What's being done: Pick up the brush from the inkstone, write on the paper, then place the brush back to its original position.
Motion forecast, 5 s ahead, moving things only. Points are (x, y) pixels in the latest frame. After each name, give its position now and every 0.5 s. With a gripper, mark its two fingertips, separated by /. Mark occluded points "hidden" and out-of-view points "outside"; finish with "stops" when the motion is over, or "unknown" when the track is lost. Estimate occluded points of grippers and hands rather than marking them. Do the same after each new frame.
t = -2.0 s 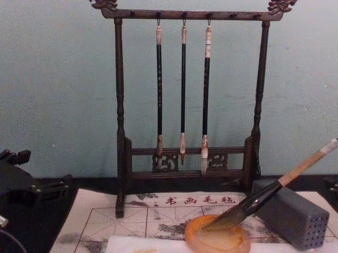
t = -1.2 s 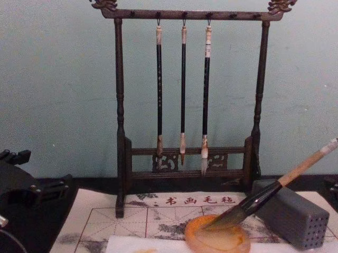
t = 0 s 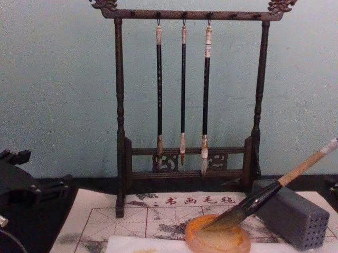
robot's right gripper: (328, 180)/outside (328, 180)/outside (323, 173)/outside (318, 163)/outside (314, 162)/outside (305, 154)/(330, 185) (293, 150)/(317, 181) (288, 145)/(312, 175) (286, 146)/(310, 176) (287, 146)/(311, 176) (289, 150)/(307, 172)

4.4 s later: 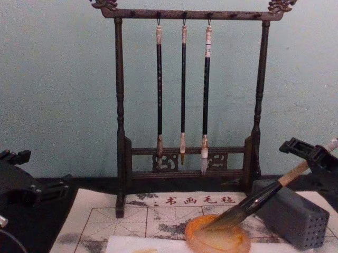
large calligraphy brush with wooden handle: (270, 190) (270, 189) (270, 189) (269, 188) (271, 177) (272, 161) (287, 164) (309, 182) (331, 199) hidden hidden
robot's right gripper: (287, 146)/(311, 176) (288, 148)/(308, 174) (294, 156)/(303, 167) (297, 159)/(301, 164) (297, 150)/(301, 156) (293, 124)/(298, 129) (293, 107)/(299, 109) (326, 101)/(333, 102) outside outside outside

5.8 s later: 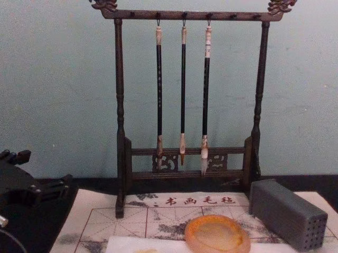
large calligraphy brush with wooden handle: hidden hidden hidden hidden hidden (315, 144) (285, 152) (270, 165) (273, 177) (274, 182) (269, 185)
robot's right gripper: outside outside outside outside outside (331, 96)/(336, 100) (304, 114)/(308, 119) (293, 132)/(297, 139) (297, 145)/(301, 152) (298, 151)/(302, 158) (294, 155)/(298, 161)

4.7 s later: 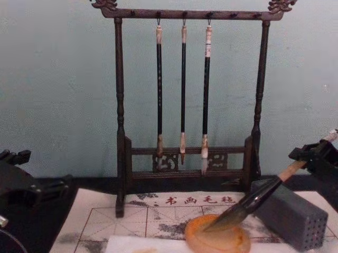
large calligraphy brush with wooden handle: (272, 184) (267, 185) (266, 189) (266, 190) stops
robot's right gripper: (296, 154)/(300, 160) (292, 156)/(296, 162) (291, 161)/(295, 167) (291, 161)/(295, 167) (286, 155)/(297, 172) (282, 148)/(302, 178) (284, 149)/(306, 179) (315, 159)/outside (320, 170)/outside (306, 209)/outside (304, 214)/outside

